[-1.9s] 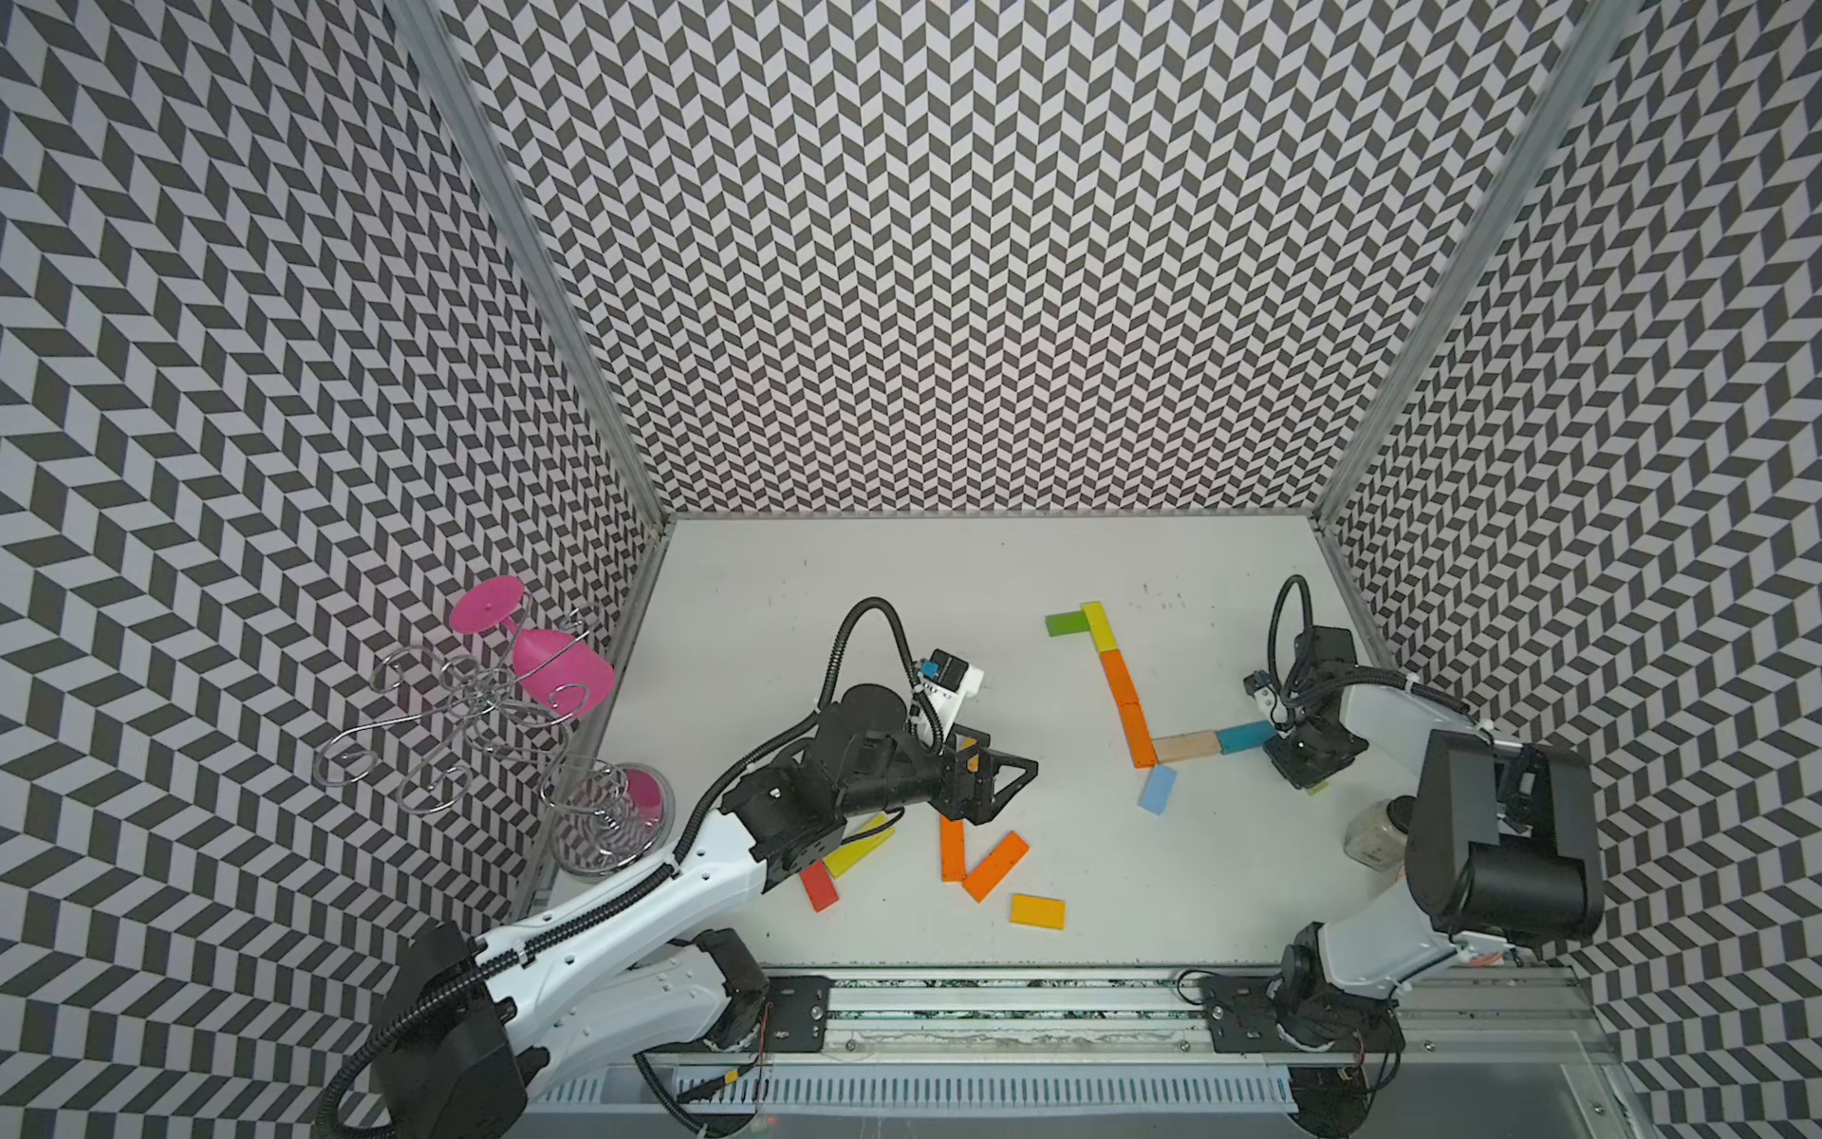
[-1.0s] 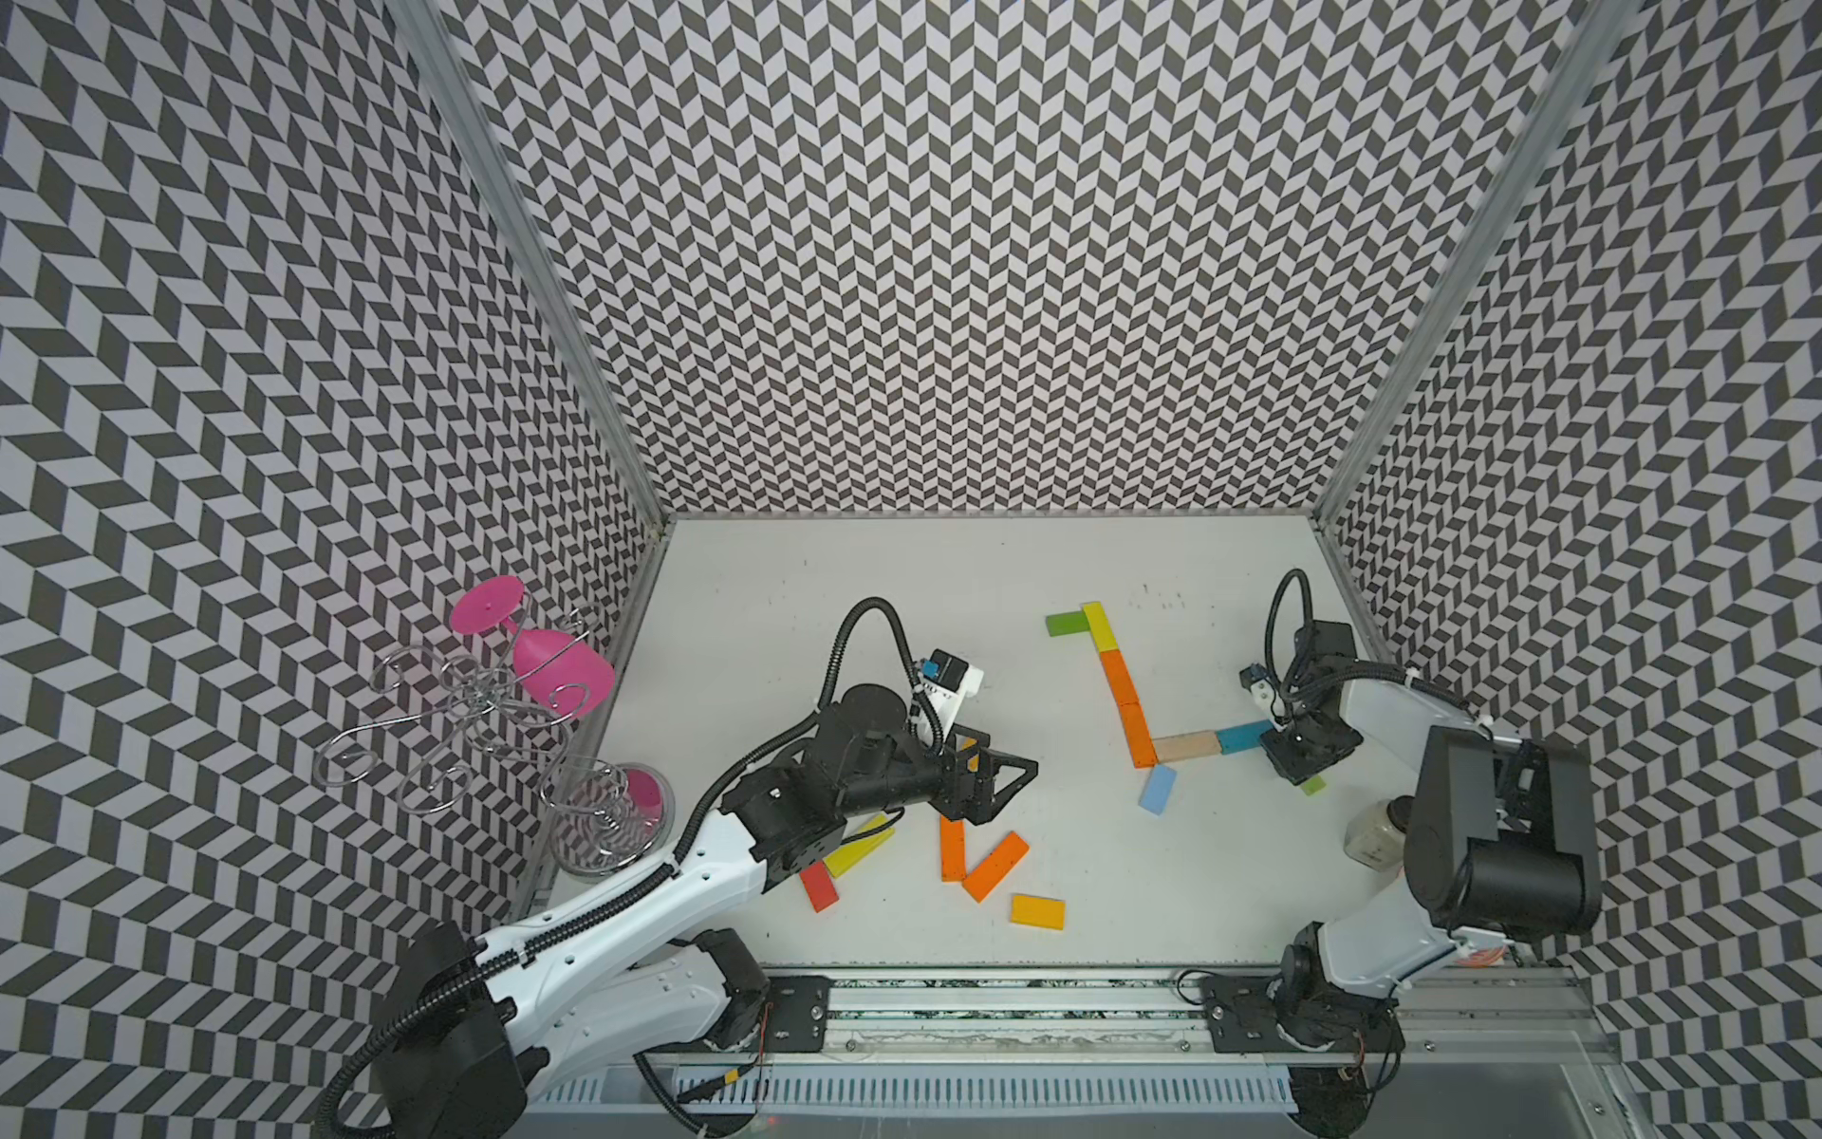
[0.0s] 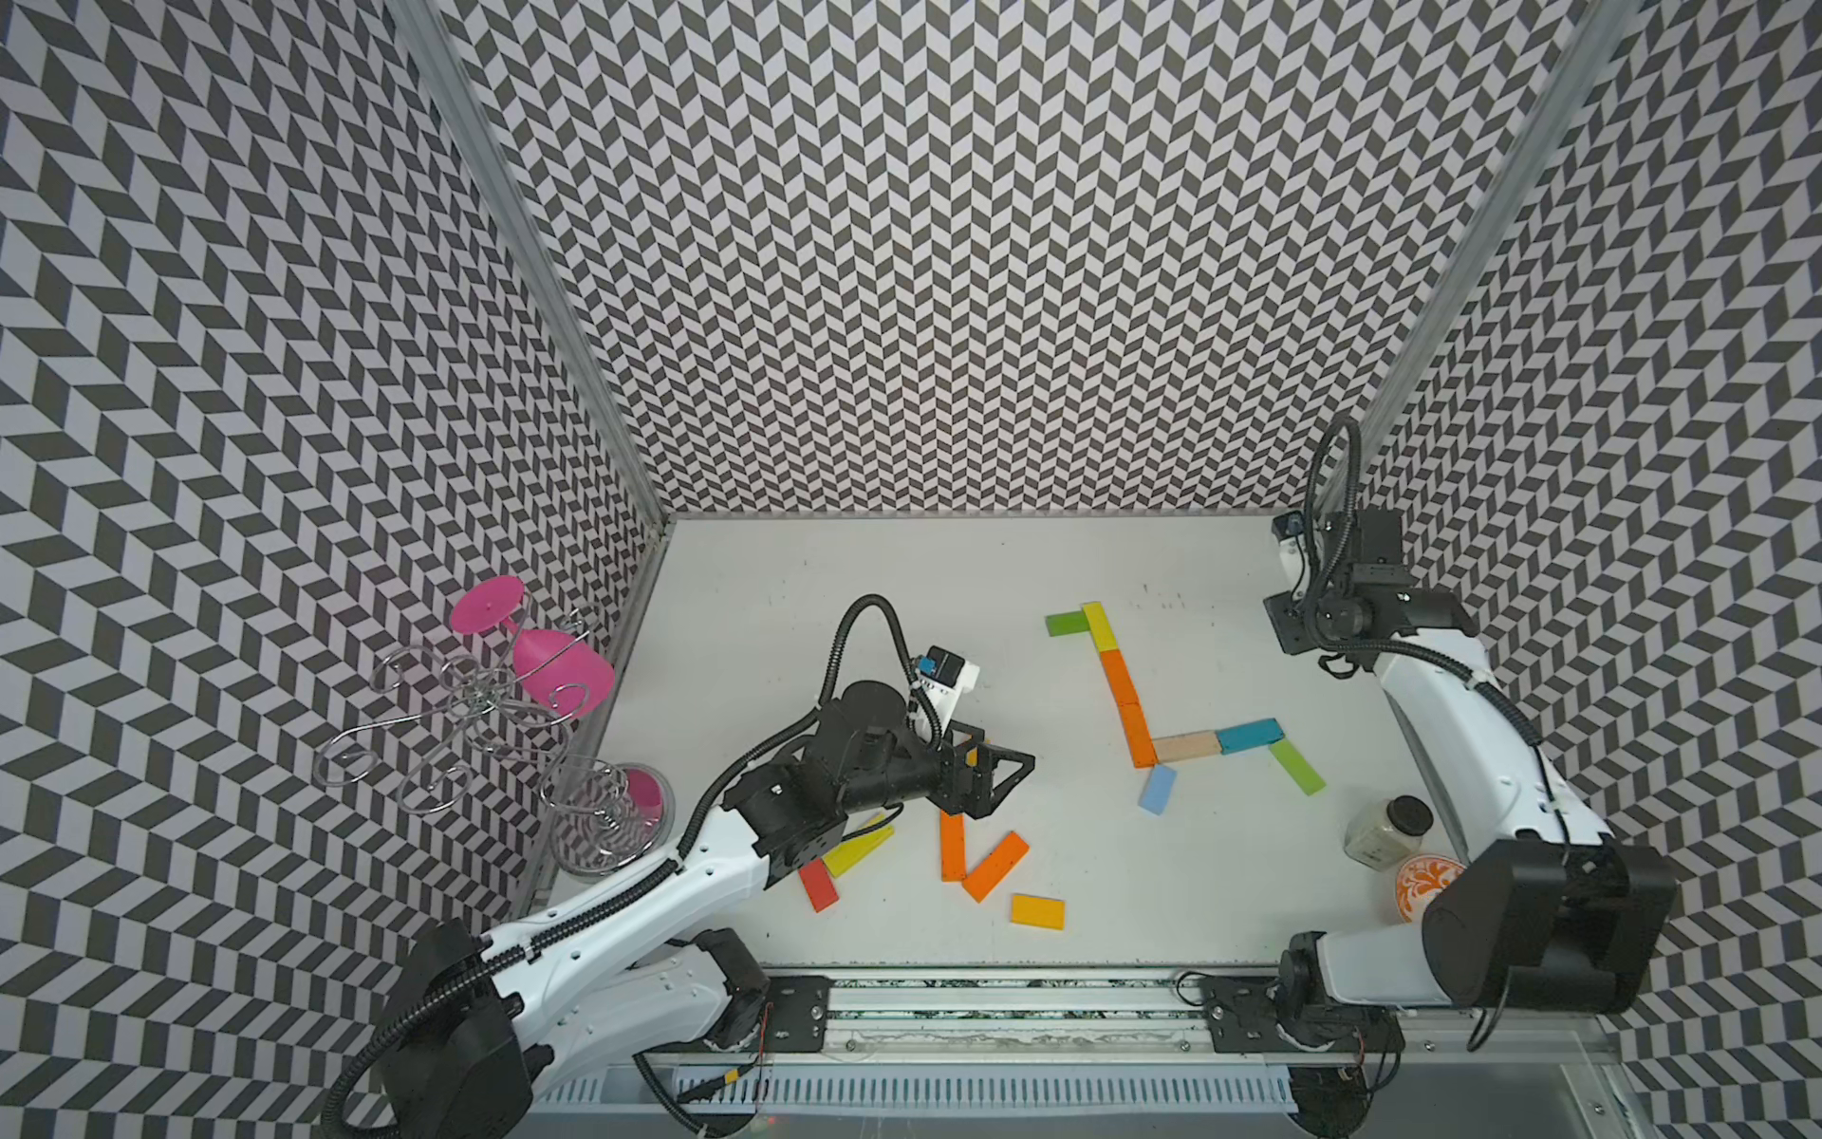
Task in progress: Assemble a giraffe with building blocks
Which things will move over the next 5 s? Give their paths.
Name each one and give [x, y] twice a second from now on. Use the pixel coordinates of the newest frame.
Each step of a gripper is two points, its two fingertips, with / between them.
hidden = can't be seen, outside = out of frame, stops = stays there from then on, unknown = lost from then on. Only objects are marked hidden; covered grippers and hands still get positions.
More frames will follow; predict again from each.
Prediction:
robot's left gripper: [986, 736]/[1033, 763] [965, 733]/[1019, 756] [950, 745]/[1006, 763] [950, 749]/[1006, 766] [950, 747]/[1006, 766] [949, 747]/[1006, 766] [948, 747]/[1005, 765] [948, 746]/[1004, 765] [940, 742]/[999, 759] [879, 729]/[948, 733] [851, 736]/[917, 732]
robot's right gripper: [1275, 617]/[1319, 603] [1230, 597]/[1262, 600] [1200, 751]/[1224, 763] [1150, 788]/[1185, 803] [1146, 790]/[1183, 804] [1146, 787]/[1173, 796] [1144, 791]/[1165, 796] [1134, 786]/[1165, 794] [1130, 748]/[1171, 758] [1077, 727]/[1117, 729] [1048, 772]/[1081, 762]

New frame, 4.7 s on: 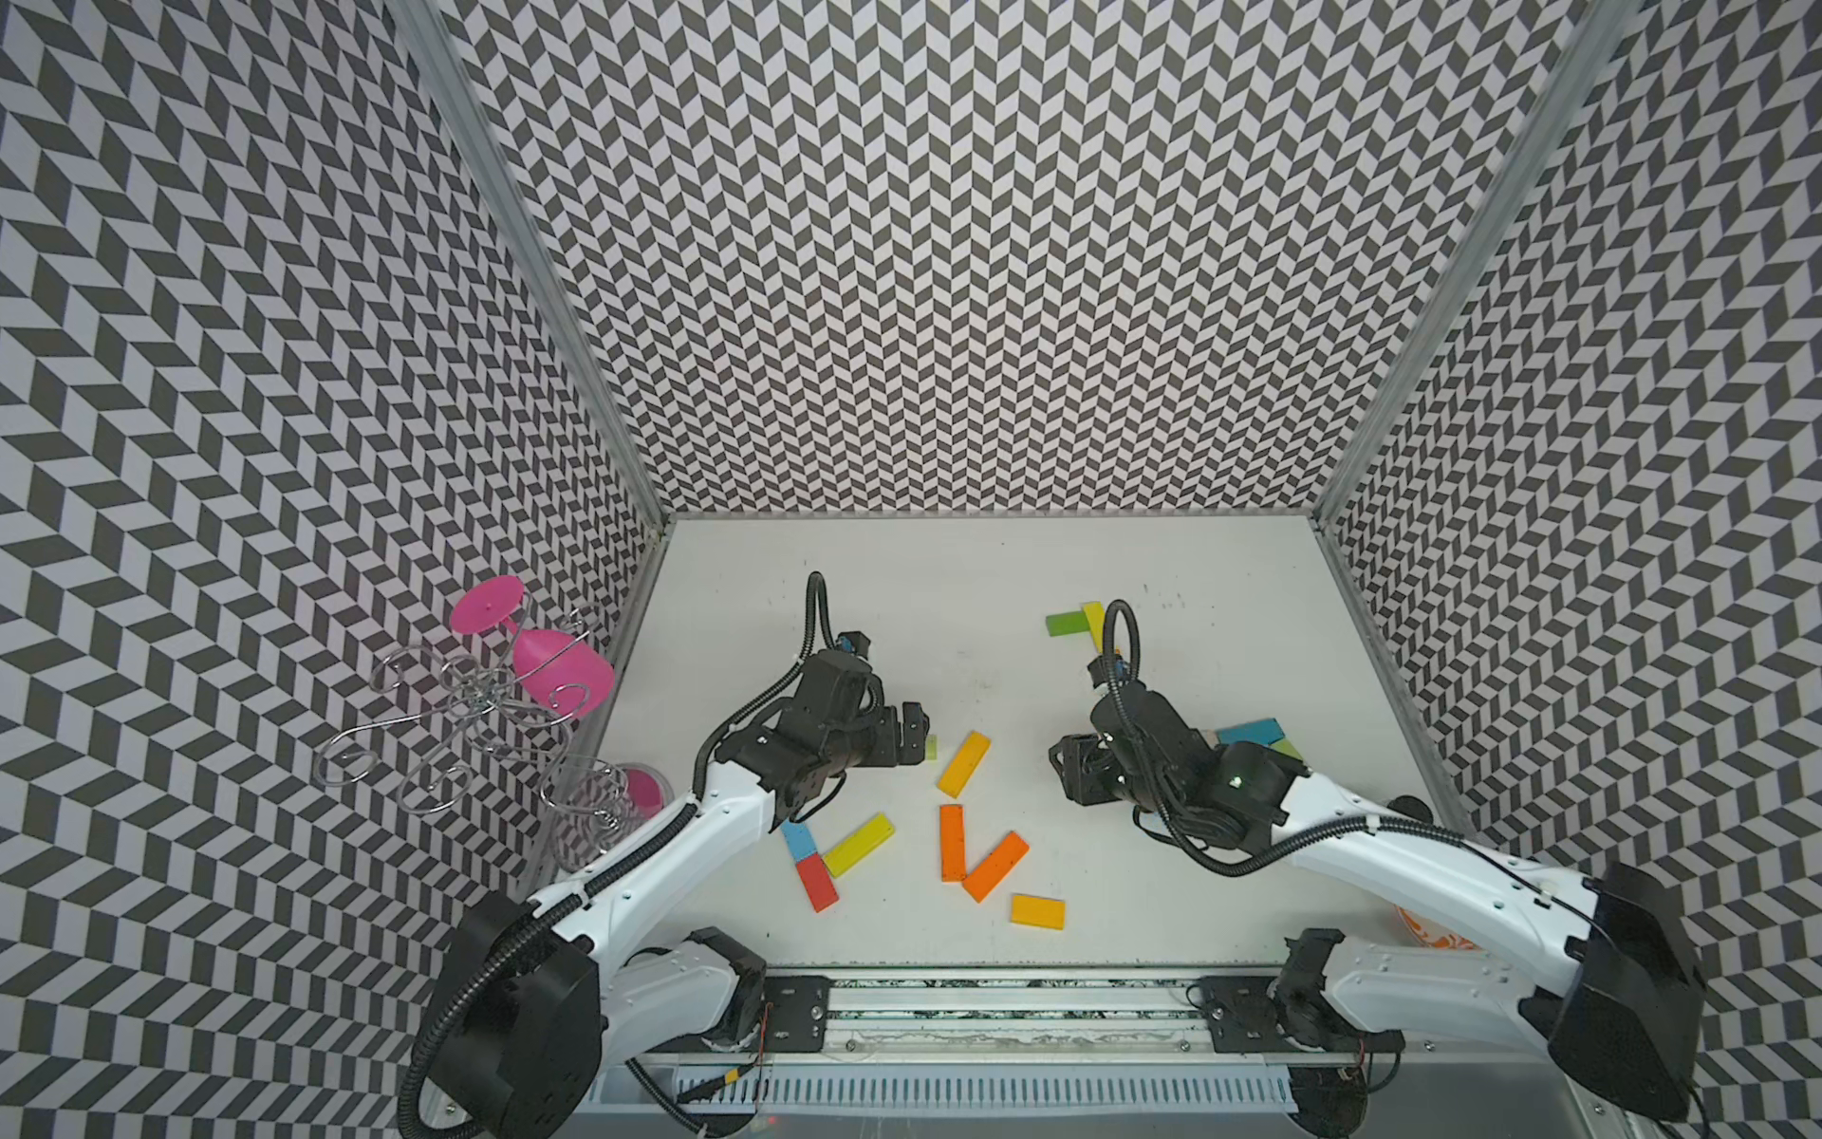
short lime green block: [917, 746] [917, 746] hidden hidden hidden hidden [899, 625] [897, 626] hidden [897, 626] [897, 626]
robot's left gripper: [858, 724]/[926, 722] [852, 745]/[918, 742] [880, 740]/[946, 743] [893, 739]/[945, 749] [897, 718]/[934, 726] [886, 610]/[921, 614] [883, 619]/[921, 622] [877, 587]/[940, 592] [896, 660]/[958, 677] [941, 744]/[995, 768] [948, 775]/[987, 794]
robot's right gripper: [1053, 752]/[1090, 748] [1052, 778]/[1082, 764] [1051, 776]/[1080, 757] [1052, 780]/[1081, 760] [1067, 771]/[1097, 752] [1114, 736]/[1147, 719] [1090, 752]/[1122, 734] [1080, 750]/[1113, 734] [1047, 788]/[1071, 766] [1039, 797]/[1062, 774] [1045, 803]/[1068, 780]

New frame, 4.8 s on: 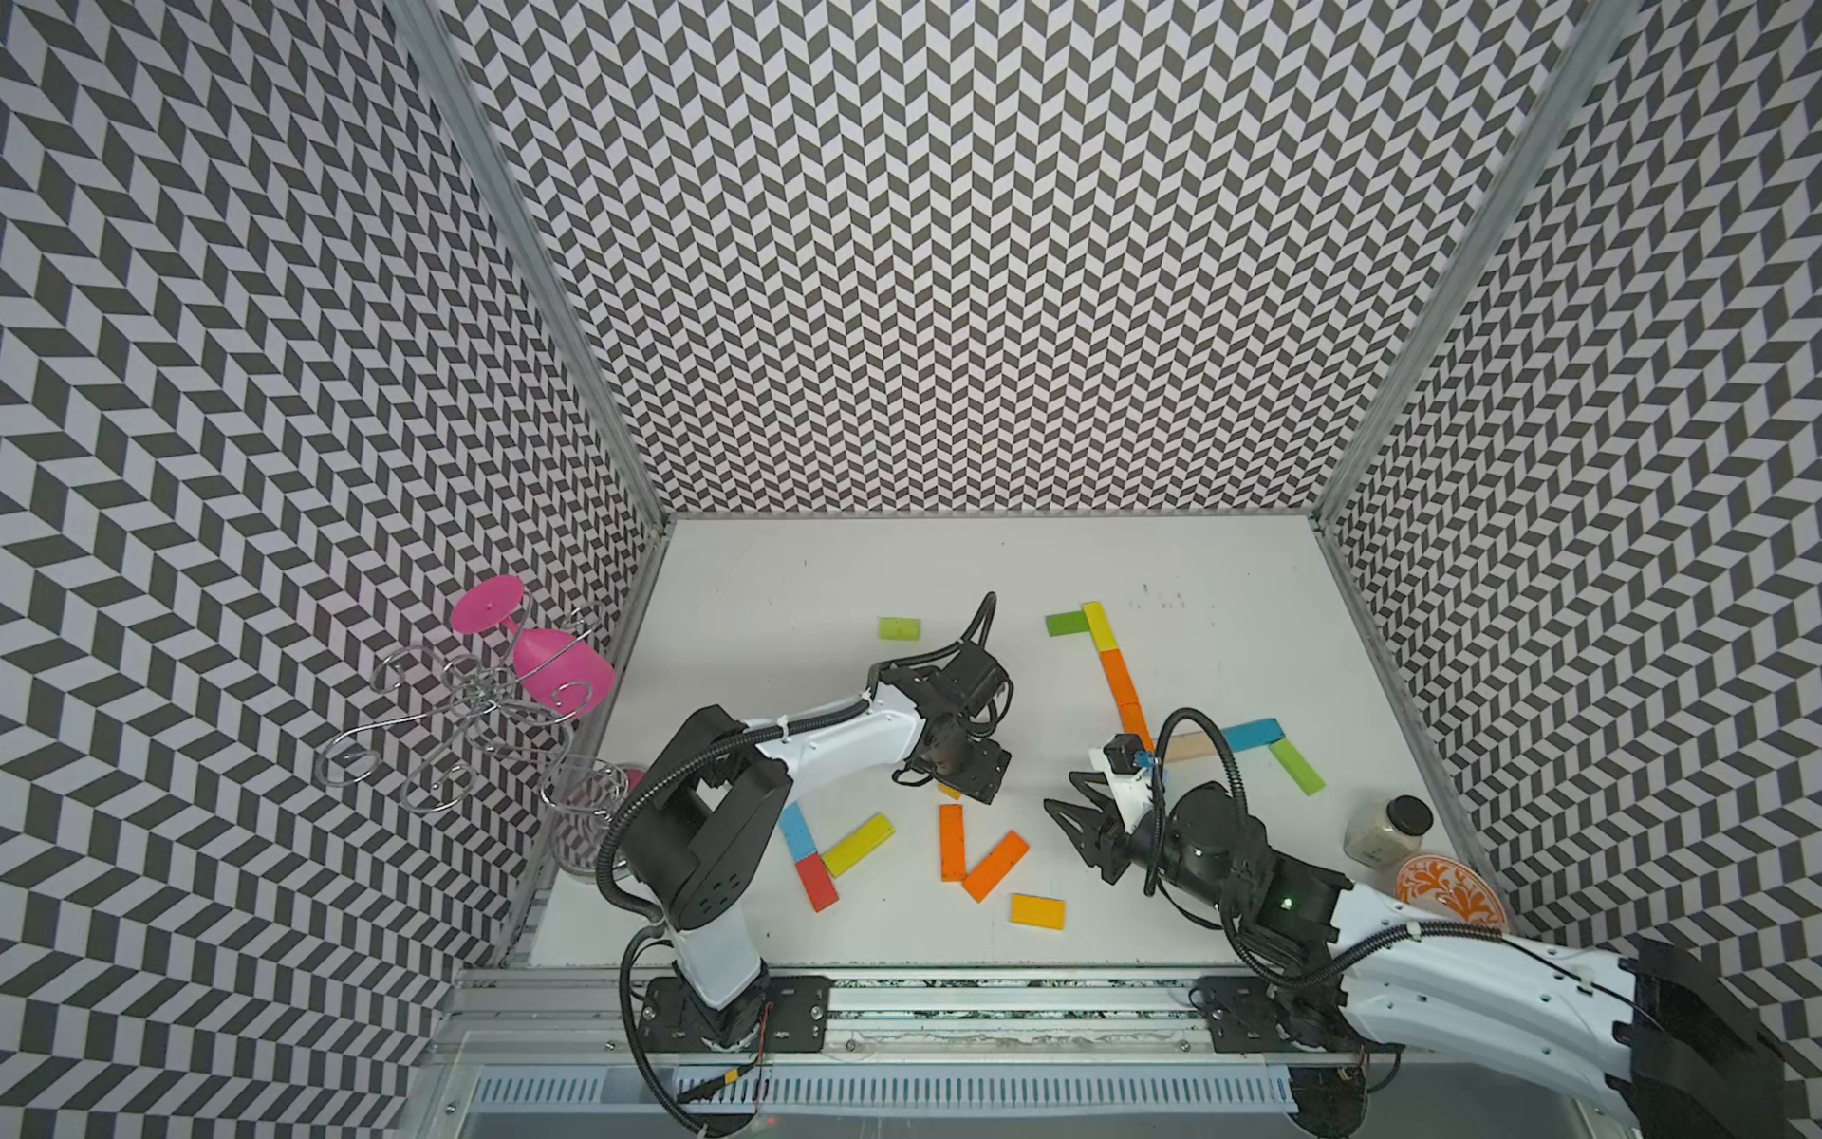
long amber block: [965, 760] [945, 709] [930, 673] [927, 675] [925, 672] [925, 661] stops
robot's left gripper: [950, 766]/[998, 788] [946, 766]/[966, 775] [925, 666]/[942, 669] [912, 679]/[945, 684] [920, 679]/[937, 681] [921, 665]/[937, 666] stops
robot's right gripper: [1045, 803]/[1068, 779] [1046, 823]/[1066, 799] [1017, 793]/[1040, 763] [1000, 760]/[1026, 729] [1009, 723]/[1038, 700] stops

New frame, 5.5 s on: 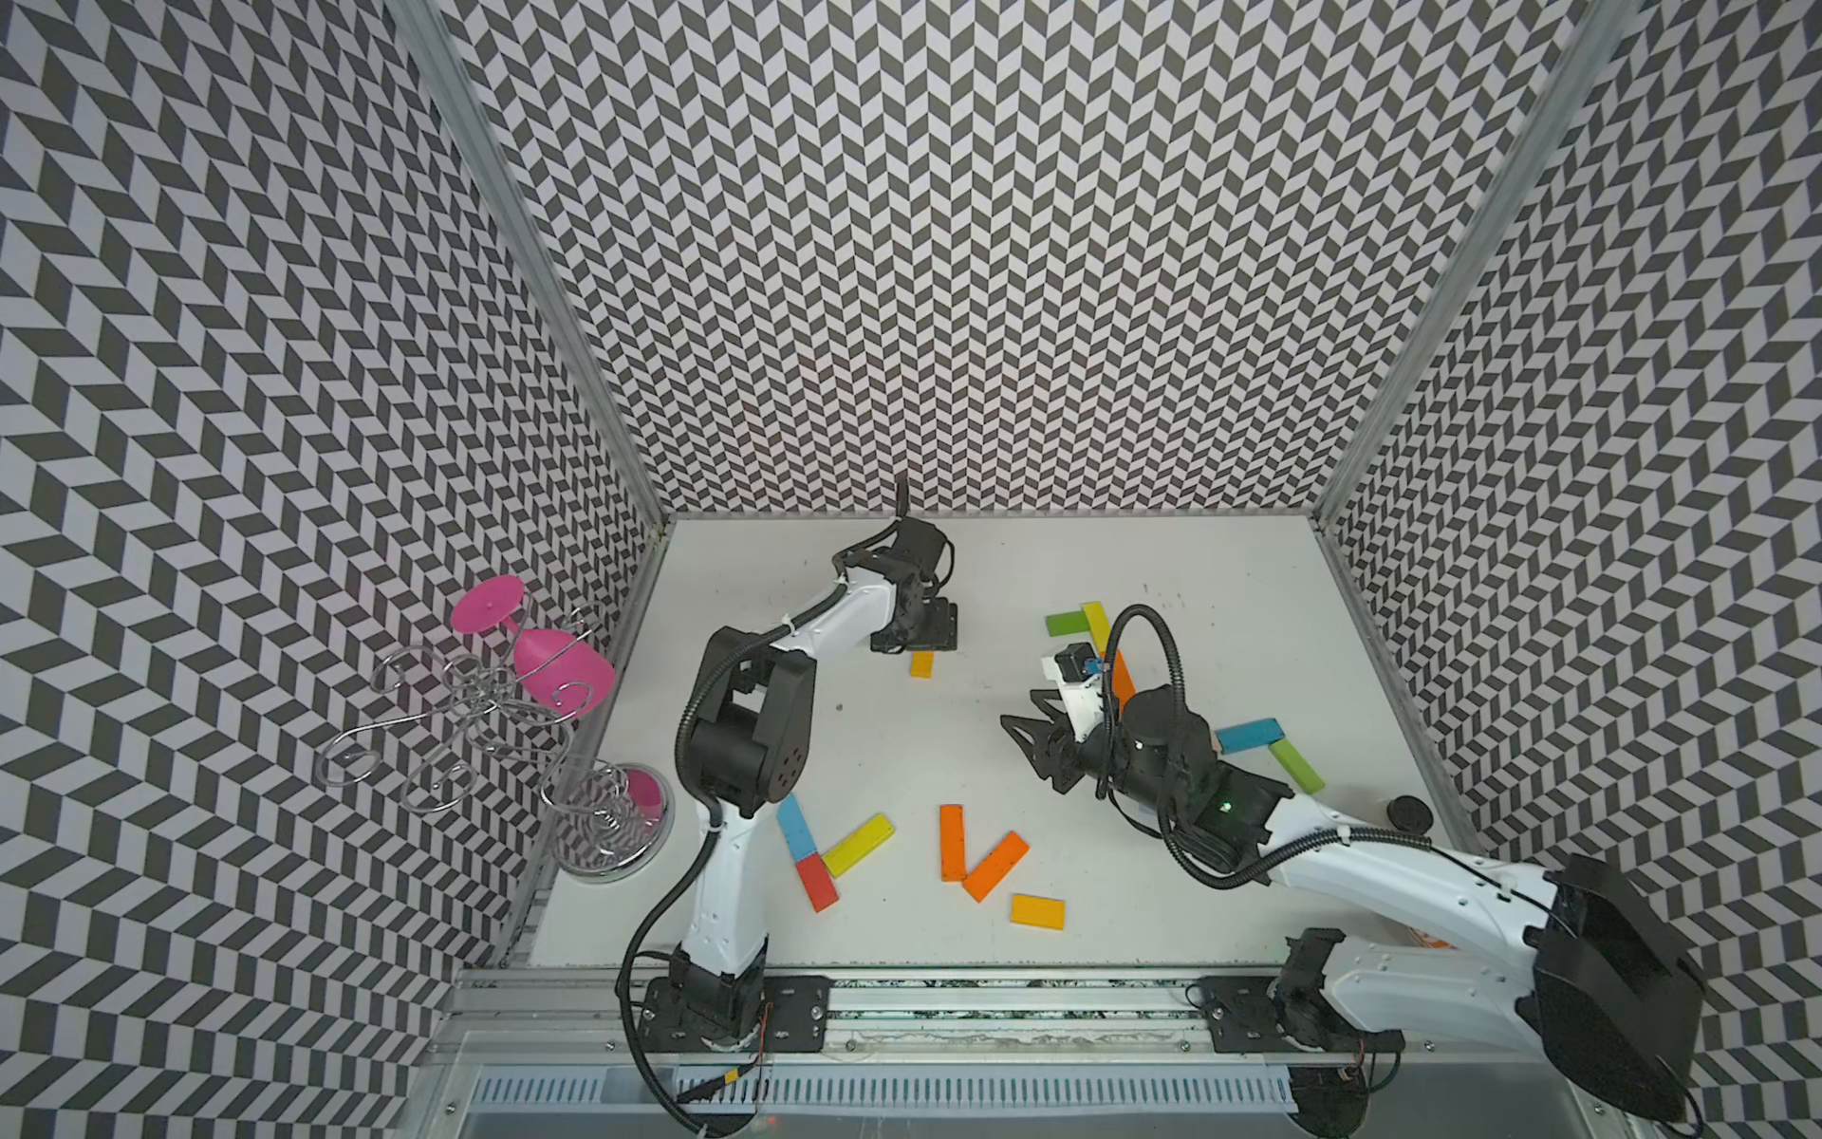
long orange block: [951, 843] [951, 843] [951, 843] [951, 843] [942, 823] [922, 785] [915, 746] [916, 735] [917, 735] hidden [914, 709]
robot's left gripper: [901, 640]/[949, 639] [893, 653]/[951, 658] [925, 828]/[984, 842] [932, 851]/[984, 863] [931, 840]/[968, 847] [918, 800]/[935, 802] [901, 745]/[916, 746] [907, 718]/[927, 719] [900, 725]/[938, 728] [906, 743]/[925, 746] [905, 724]/[922, 726]
robot's right gripper: [1002, 718]/[1029, 697] [1018, 720]/[1044, 698] [1033, 815]/[1053, 784] [1032, 809]/[1053, 779] [1025, 817]/[1045, 787] stops

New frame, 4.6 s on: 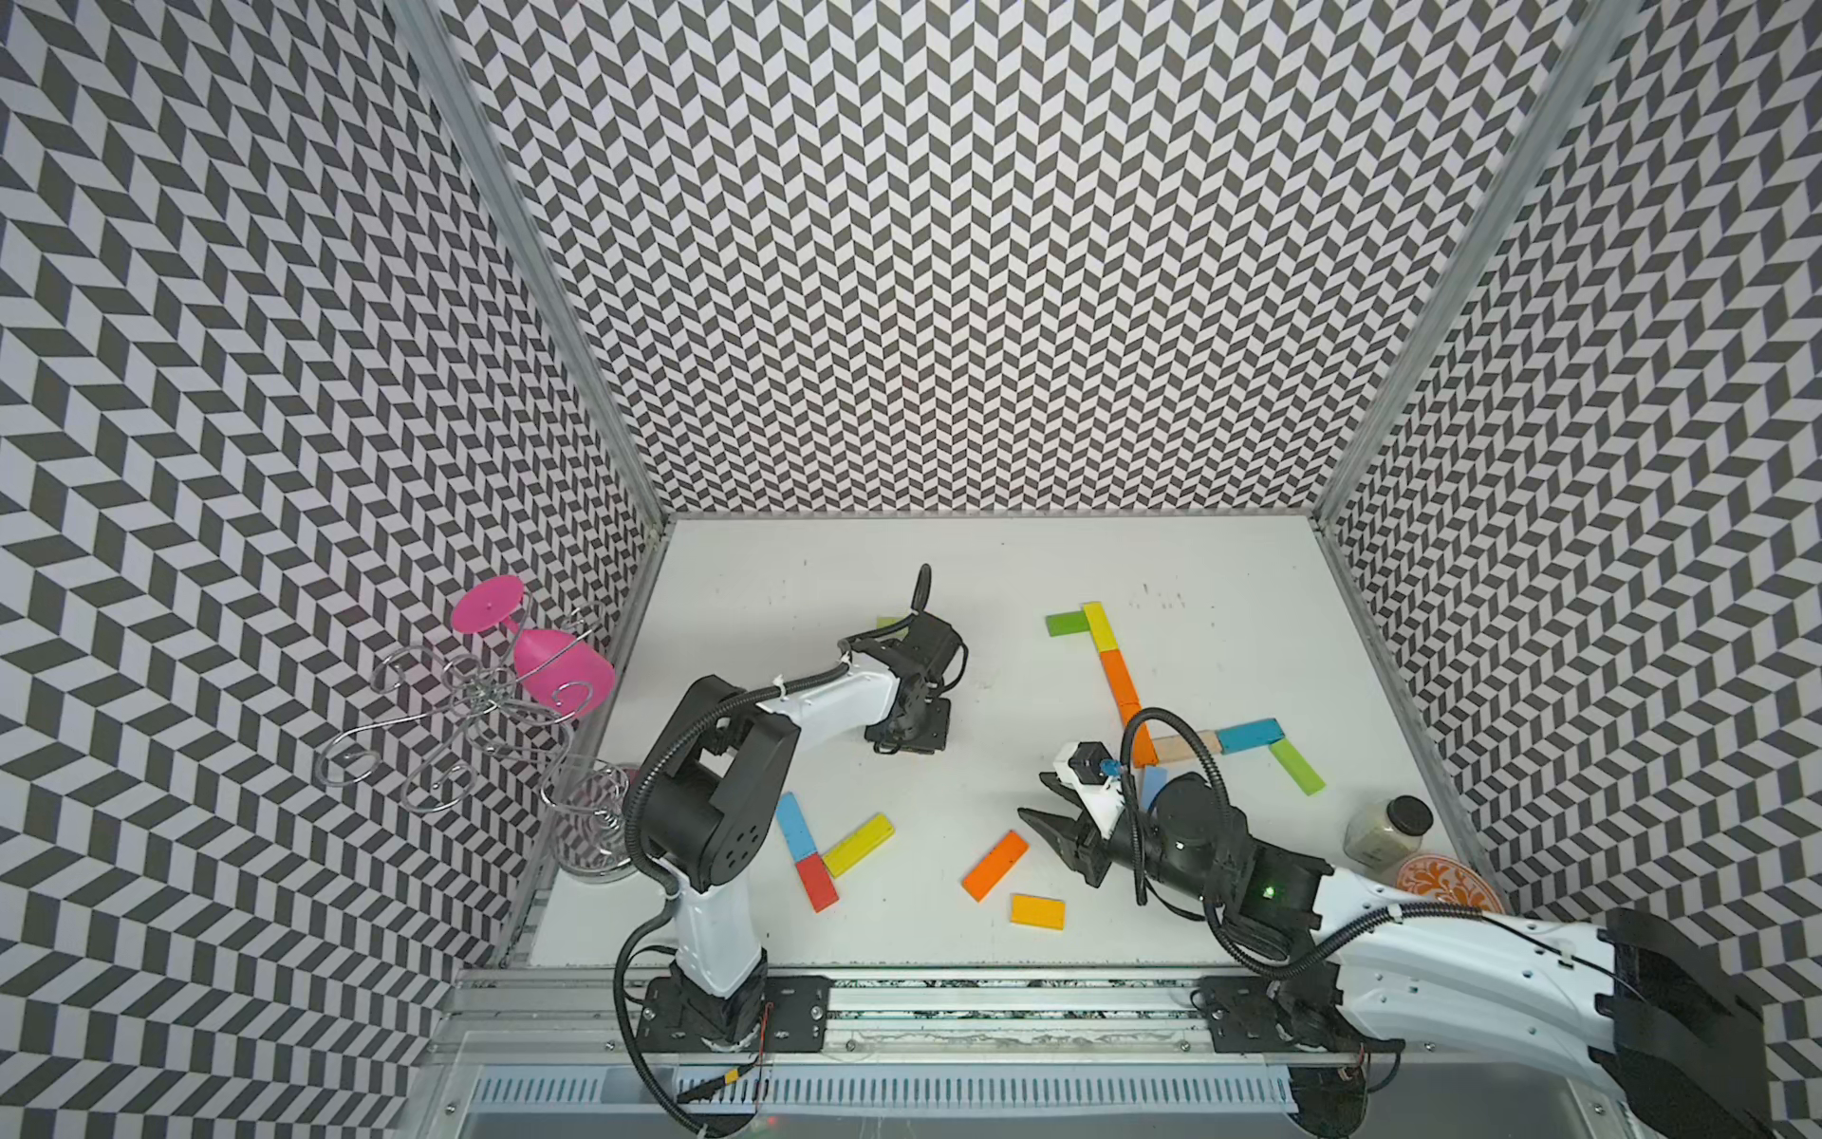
robot's left gripper: [909, 738]/[926, 740] [904, 724]/[921, 726] [900, 723]/[917, 724] [899, 721]/[928, 723] [906, 718]/[925, 719] [902, 717]/[928, 718] [895, 691]/[946, 694] [925, 743]/[978, 759] [961, 846]/[1012, 876] [965, 871]/[1011, 901] [980, 863]/[996, 872]
robot's right gripper: [1018, 813]/[1037, 782] [1018, 813]/[1037, 782] [1016, 810]/[1035, 779] [1019, 811]/[1038, 780] [1022, 809]/[1042, 779] [1024, 809]/[1044, 779] [1022, 811]/[1042, 780] [1014, 879]/[1027, 844] [1038, 923]/[1051, 891] stops

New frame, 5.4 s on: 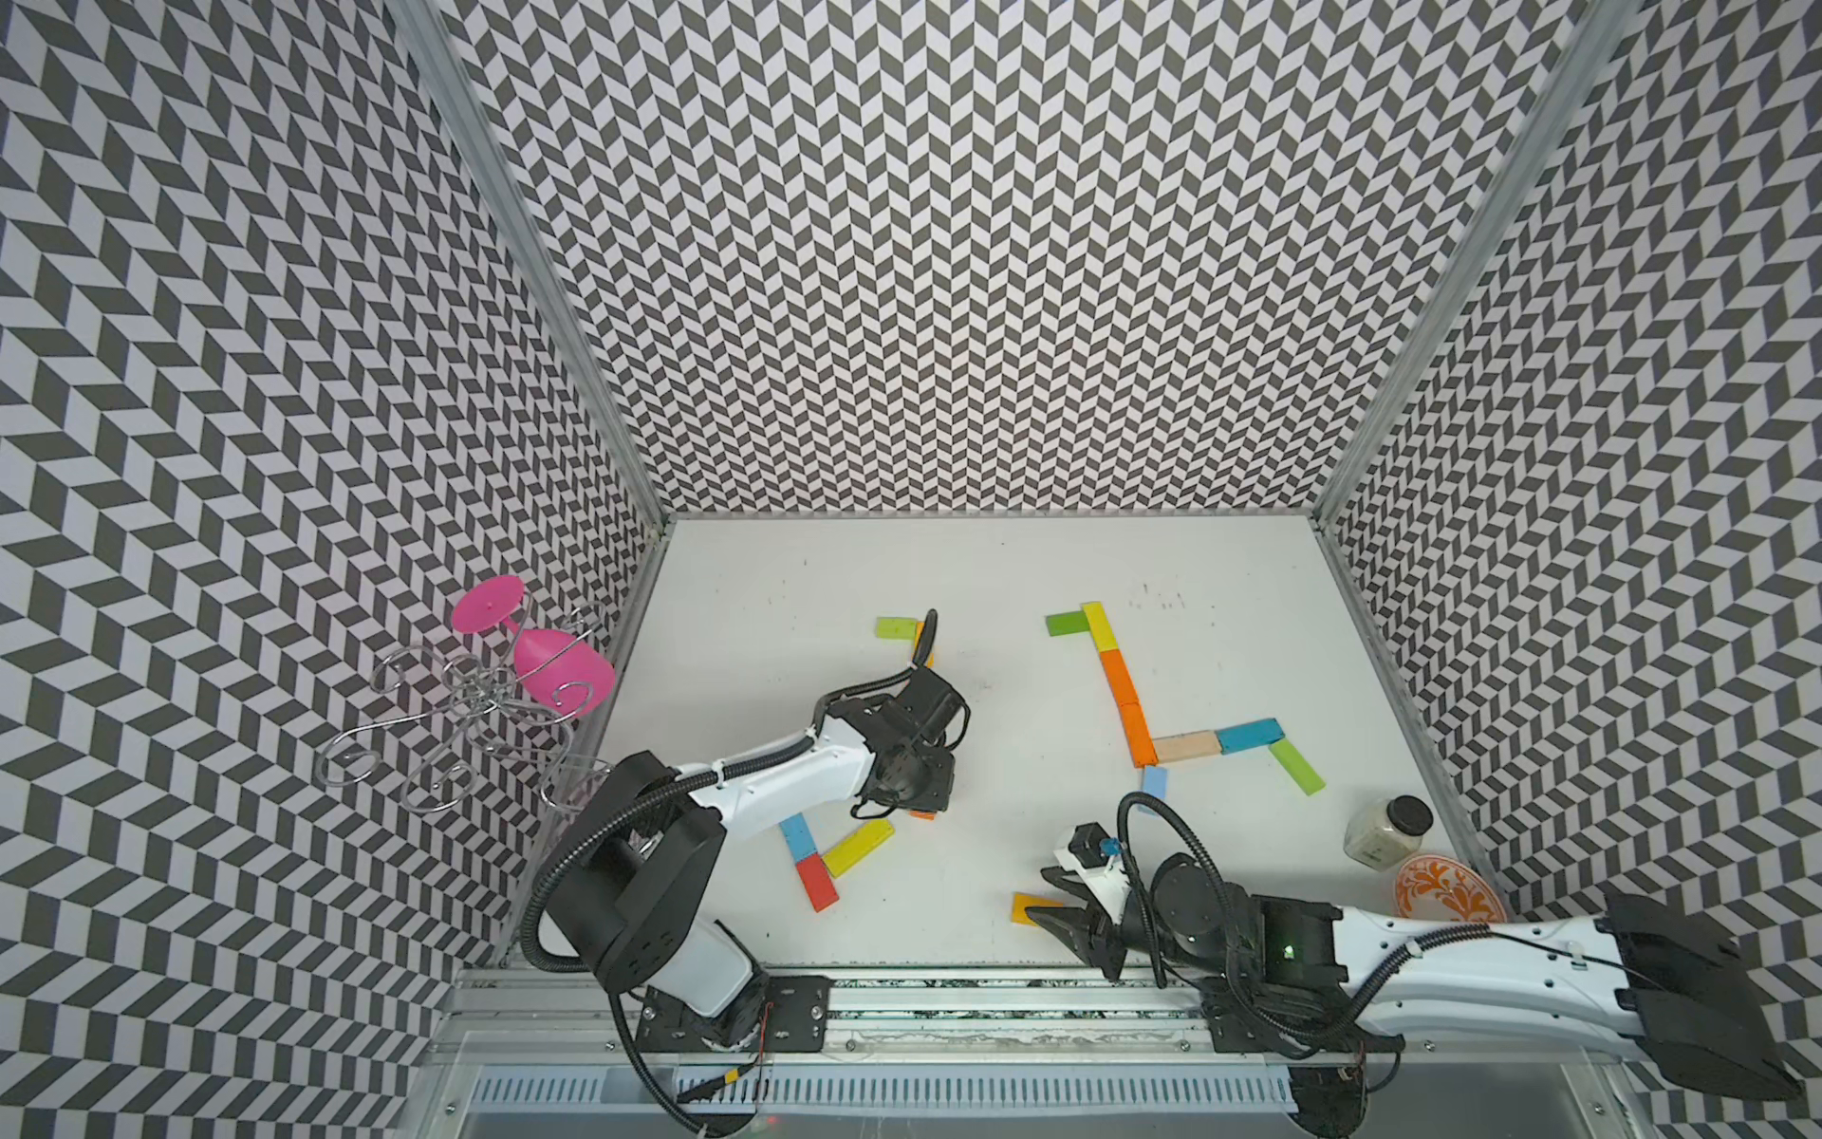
robot's left gripper: [920, 793]/[937, 795] [885, 777]/[901, 778] [881, 777]/[913, 779] [891, 774]/[910, 775] [896, 769]/[913, 770] [893, 766]/[921, 768] [887, 748]/[936, 752] [806, 627]/[874, 623] [739, 630]/[813, 620] [742, 647]/[815, 636] [740, 649]/[814, 638]
robot's right gripper: [1027, 912]/[1041, 879] [1020, 904]/[1035, 870] [1020, 901]/[1035, 866] [1020, 900]/[1035, 865] [1021, 898]/[1036, 864] [1022, 899]/[1038, 865] [1021, 900]/[1037, 865] [921, 893]/[924, 844] [876, 862]/[863, 825] [862, 861]/[847, 825] [852, 863]/[842, 837]

